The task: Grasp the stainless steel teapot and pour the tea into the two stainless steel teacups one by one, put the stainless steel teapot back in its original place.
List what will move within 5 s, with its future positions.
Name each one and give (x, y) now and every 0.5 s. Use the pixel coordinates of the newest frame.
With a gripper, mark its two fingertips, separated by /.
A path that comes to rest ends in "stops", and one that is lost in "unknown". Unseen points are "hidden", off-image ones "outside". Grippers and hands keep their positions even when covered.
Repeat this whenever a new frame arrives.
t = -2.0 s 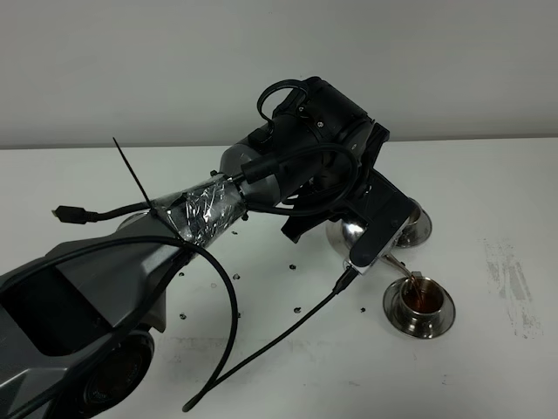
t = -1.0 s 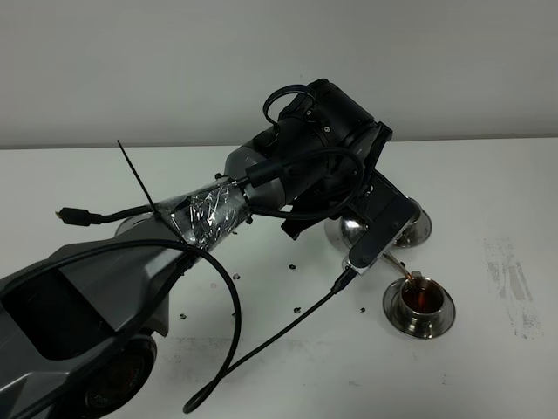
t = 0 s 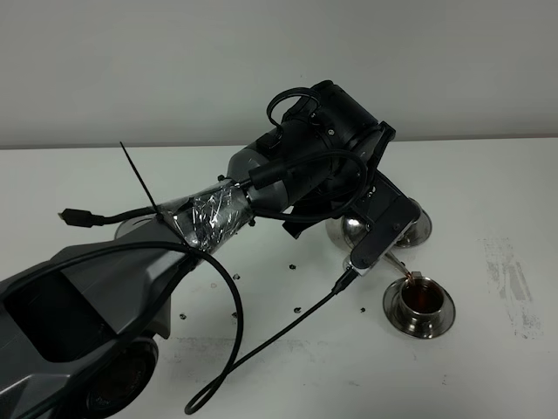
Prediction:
stainless steel teapot: (357, 225) (359, 226) (360, 226) (356, 228) (347, 230) (326, 264) (327, 292) (328, 279) (328, 228) (326, 195) (329, 177)
black robot gripper: (328, 205)/(336, 196) (329, 206)/(336, 197) (329, 208)/(337, 199) (323, 213)/(331, 204) (312, 219)/(320, 209) (289, 261)/(296, 251) (289, 298)/(296, 287) (290, 287)/(297, 277) (292, 235)/(299, 225) (293, 198)/(300, 188) (298, 176)/(305, 166)

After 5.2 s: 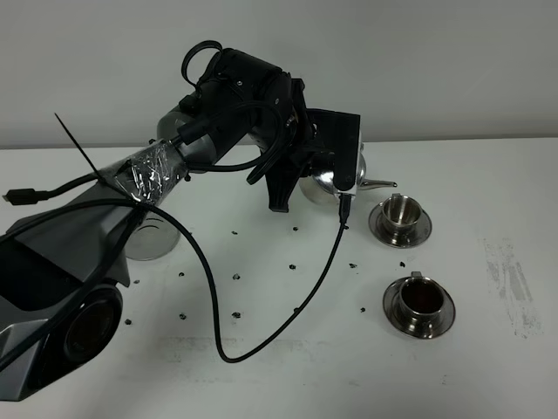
stainless steel teapot: (333, 174) (336, 174) (342, 179) (345, 171) (347, 170) (349, 170) (350, 168) (351, 167) stops
black robot gripper: (302, 172)/(309, 162) (304, 170)/(311, 161) (311, 172)/(318, 162) (314, 163)/(321, 154) (317, 158)/(324, 150) (319, 157)/(326, 148) (321, 154)/(328, 146) (323, 153)/(330, 144) (326, 152)/(333, 143) stops

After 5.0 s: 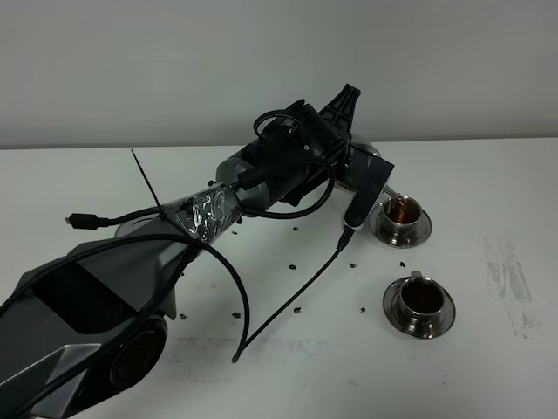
stainless steel teapot: (354, 166) (355, 165) (356, 165) (355, 165) (356, 164) (357, 163) (357, 165) (358, 166) (350, 163) (324, 172) (320, 194)
black robot gripper: (328, 148)/(335, 140) (329, 147)/(336, 139) (330, 147)/(337, 138) (330, 147)/(337, 138) (331, 145)/(338, 137) (332, 144)/(339, 136) (331, 146)/(338, 137) (331, 148)/(338, 139) (320, 154)/(327, 145) (292, 174)/(299, 165) (290, 207)/(299, 199)

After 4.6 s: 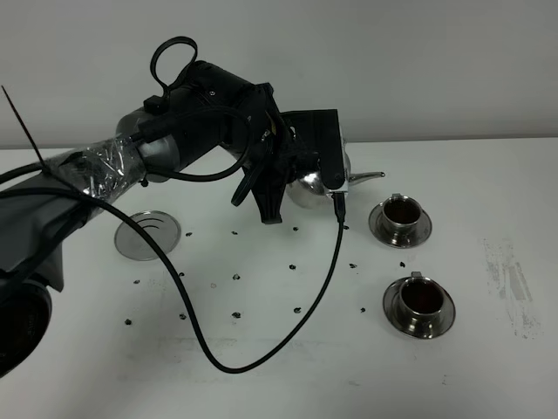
stainless steel teapot: (318, 174) (321, 199) (319, 209) (287, 191) (209, 183) (149, 195) (134, 197) (138, 210) (142, 215) stops
black robot gripper: (286, 179)/(293, 169) (291, 214)/(301, 206) (290, 231)/(301, 223) (259, 214)/(271, 206) (183, 208)/(196, 201) (126, 221)/(139, 214) (113, 223)/(127, 217) (117, 235)/(131, 230) (121, 239)/(135, 234) (123, 243)/(138, 237) (119, 247)/(139, 239)

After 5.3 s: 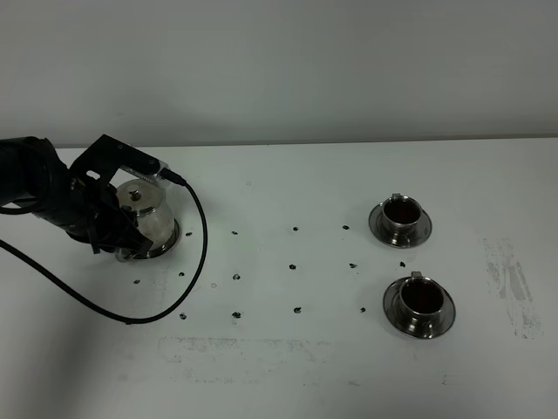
black robot gripper: (117, 250)/(139, 241) (107, 232)/(132, 223) (41, 237)/(63, 215) outside outside outside outside outside outside outside outside

